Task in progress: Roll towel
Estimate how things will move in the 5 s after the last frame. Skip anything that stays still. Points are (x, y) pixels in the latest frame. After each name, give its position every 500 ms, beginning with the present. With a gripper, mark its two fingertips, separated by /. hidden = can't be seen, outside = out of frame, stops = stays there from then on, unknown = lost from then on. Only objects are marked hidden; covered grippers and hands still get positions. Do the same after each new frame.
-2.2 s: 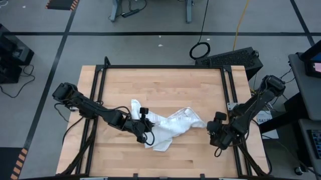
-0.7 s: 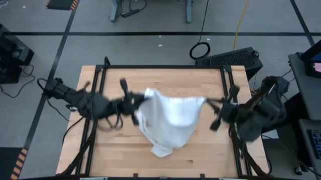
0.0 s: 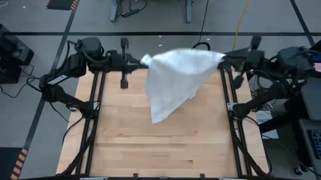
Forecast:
white plaid towel: (178, 78) (165, 87) (162, 87) (160, 87) (157, 86) (157, 88) (157, 90) (156, 91) (156, 91) (157, 93) (159, 96)
robot's left gripper: (149, 65)/(149, 65) (132, 63)/(132, 64) (109, 27)/(109, 28) (126, 34)/(127, 34) (135, 46)/(135, 46) (144, 49)/(145, 49) stops
robot's right gripper: (219, 57)/(219, 56) (212, 50)/(212, 50) (205, 49)/(205, 49) (191, 44)/(191, 44) (185, 50)/(185, 50) (188, 51)/(188, 51) (191, 85)/(193, 82) (191, 124)/(192, 119) (188, 125)/(188, 121) (184, 125)/(184, 124) (187, 126)/(187, 126)

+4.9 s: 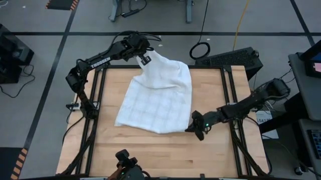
white plaid towel: (158, 96) (161, 96) (161, 96) (161, 97) (163, 100) (165, 105) (167, 108) (168, 113) (168, 118) stops
robot's left gripper: (143, 48)/(144, 49) (143, 48)/(144, 49) (145, 51)/(145, 52) (145, 51)/(145, 52) (145, 52)/(145, 52) (146, 58)/(146, 58) (151, 78)/(151, 78) (155, 106)/(155, 106) (154, 122)/(154, 122) (152, 127)/(152, 130) (148, 96)/(152, 106)
robot's right gripper: (185, 130)/(185, 130) (194, 113)/(194, 112) (198, 124)/(200, 121) (191, 128)/(191, 126) (191, 136)/(191, 136) (194, 138)/(194, 138) (187, 103)/(187, 103) (186, 79)/(186, 79) (183, 85)/(184, 83) (179, 97)/(180, 94) (181, 109)/(182, 106)

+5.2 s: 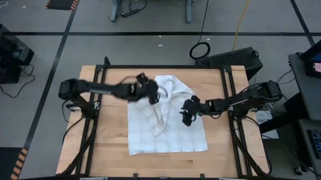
robot's left gripper: (153, 80)/(157, 89) (152, 76)/(158, 81) (154, 80)/(159, 84) (156, 82)/(156, 83) (154, 85)/(159, 88) (155, 87)/(159, 89) (159, 87)/(159, 88) (169, 92)/(169, 92) (175, 112)/(175, 112) (176, 118)/(176, 118) (176, 118)/(176, 118)
robot's right gripper: (180, 112)/(181, 109) (179, 113)/(180, 109) (178, 112)/(180, 109) (178, 111)/(179, 108) (177, 112)/(179, 108) (178, 113)/(179, 109) (178, 113)/(179, 109) (178, 112)/(180, 108) (187, 112)/(188, 107) (180, 108)/(180, 101) (177, 112)/(176, 104)

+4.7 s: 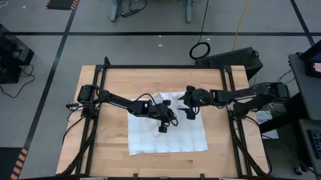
robot's left gripper: (176, 119)/(176, 119) (176, 118)/(176, 118) (176, 118)/(176, 118) (176, 118)/(176, 118) (175, 113)/(175, 114) (170, 113)/(170, 117) (157, 128)/(158, 137) (157, 132)/(157, 138) (155, 134)/(155, 134) (141, 123)/(141, 123) (131, 127)/(131, 127)
robot's right gripper: (178, 109)/(178, 100) (177, 111)/(176, 105) (181, 108)/(180, 102) (179, 112)/(177, 104) (179, 109)/(179, 109) (184, 107)/(184, 106) (188, 106)/(188, 106) (189, 108)/(189, 108) (189, 111)/(189, 111) (191, 118)/(191, 118) (197, 125)/(197, 125)

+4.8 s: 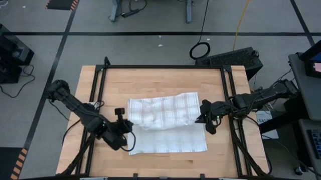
white plaid towel: (167, 124) (167, 125) (167, 127) (167, 129) (167, 130) (167, 130) (167, 130) (167, 130) (167, 131) (167, 131) (168, 133)
robot's left gripper: (133, 124)/(133, 124) (131, 135)/(131, 135) (131, 141)/(131, 141) (131, 144)/(131, 144) (132, 143)/(132, 145) (130, 147)/(130, 154) (130, 150)/(130, 156) (130, 152)/(130, 153) stops
robot's right gripper: (195, 122)/(195, 122) (198, 130)/(198, 130) (199, 136)/(199, 136) (200, 142)/(199, 140) (205, 150)/(204, 145) (199, 142)/(198, 137) (198, 147)/(198, 142) (204, 154)/(204, 149) (205, 152)/(205, 149) (206, 152)/(206, 152) (207, 155)/(207, 155)

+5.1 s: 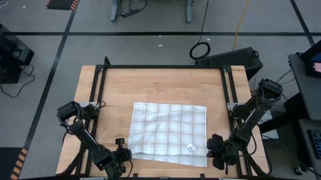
white plaid towel: (169, 134) (169, 136) (168, 136) (167, 138) (167, 139) (167, 139) (167, 139) (165, 135) (160, 127) (157, 121) (157, 122)
robot's left gripper: (130, 152)/(130, 153) (129, 150)/(129, 151) (128, 153)/(128, 154) (128, 157)/(128, 159) (125, 151)/(125, 158) (133, 133)/(133, 139) (169, 146)/(169, 156) (172, 122)/(172, 130) (158, 105)/(158, 108) (159, 101)/(160, 105) (176, 130)/(176, 138)
robot's right gripper: (207, 156)/(207, 156) (207, 159)/(207, 159) (207, 159)/(207, 159) (206, 160)/(206, 160) (206, 162)/(206, 162) (204, 160)/(204, 160) (202, 161)/(202, 161) (204, 163)/(204, 163) (199, 151)/(199, 151) (191, 139)/(191, 139) (192, 141)/(192, 140)

